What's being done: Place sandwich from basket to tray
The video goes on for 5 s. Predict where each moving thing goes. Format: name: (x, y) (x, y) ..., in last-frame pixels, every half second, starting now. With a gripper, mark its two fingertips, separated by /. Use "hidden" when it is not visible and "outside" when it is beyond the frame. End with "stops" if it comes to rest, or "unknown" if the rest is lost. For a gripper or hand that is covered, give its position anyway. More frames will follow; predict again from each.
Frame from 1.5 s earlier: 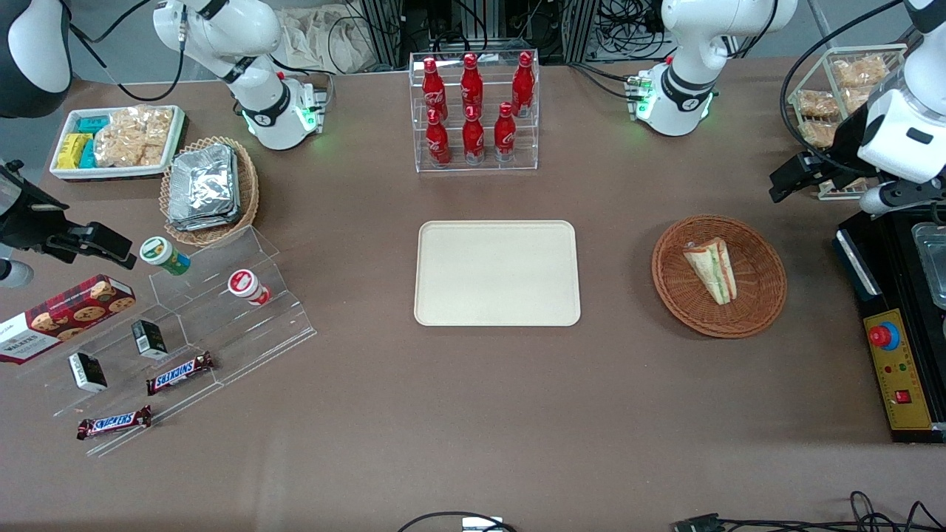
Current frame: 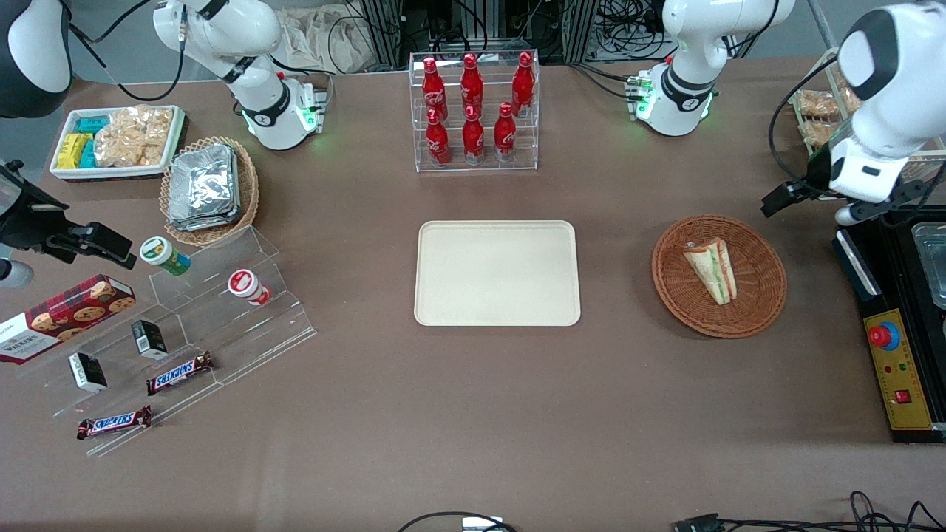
wrapped triangular sandwich: (712, 270) (712, 270) (712, 270) (711, 271) (711, 270) (736, 234) (707, 214) (608, 223) hidden hidden hidden
gripper: (766, 213)/(807, 196) (729, 250)/(765, 236) (702, 271)/(735, 258) (693, 271)/(725, 258) (703, 267)/(713, 263) (749, 221)/(759, 218) (712, 204)/(722, 202) (579, 203)/(588, 203) (545, 251)/(553, 252) (544, 277)/(551, 278) (543, 278)/(550, 279)

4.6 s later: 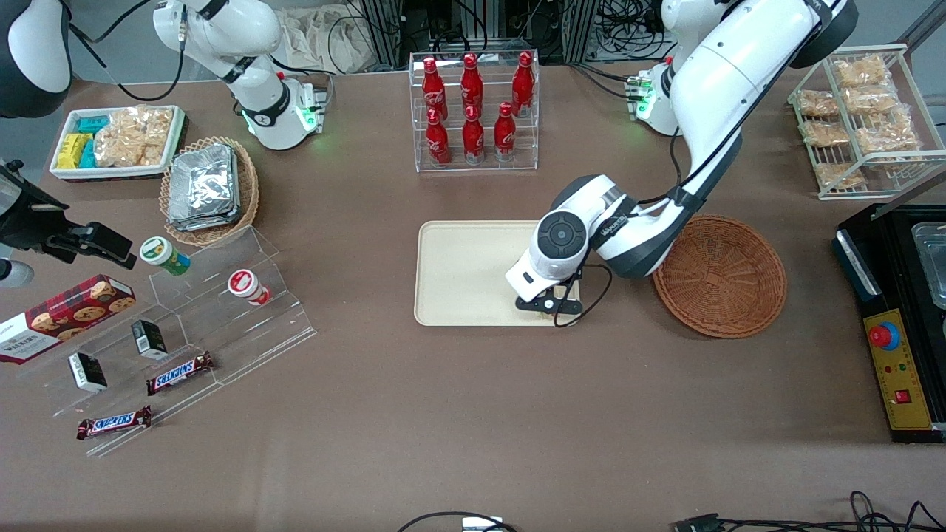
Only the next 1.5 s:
gripper: (543, 278)/(551, 278) (543, 279)/(551, 279) (531, 280)/(564, 278) (530, 278)/(572, 273)

